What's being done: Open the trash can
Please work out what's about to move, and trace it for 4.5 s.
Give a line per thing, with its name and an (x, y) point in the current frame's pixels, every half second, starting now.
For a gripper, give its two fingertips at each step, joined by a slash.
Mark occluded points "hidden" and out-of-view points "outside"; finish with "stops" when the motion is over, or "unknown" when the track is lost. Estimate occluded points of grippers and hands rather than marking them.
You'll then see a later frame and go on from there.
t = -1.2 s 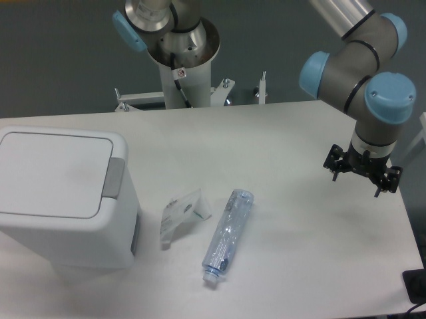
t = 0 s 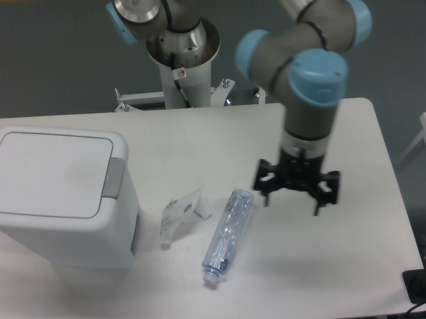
white trash can lid: (53, 174) (53, 174) (53, 174) (53, 174) (53, 174) (53, 174) (22, 161) (4, 154) stops
gripper: (320, 210)/(275, 202) (225, 208)/(174, 200) (177, 192)/(125, 183) (173, 192)/(123, 183) (171, 194)/(121, 184) (167, 194)/(117, 184) (168, 197)/(119, 187) (186, 197)/(135, 189) (283, 208)/(234, 204) (353, 213)/(311, 207)

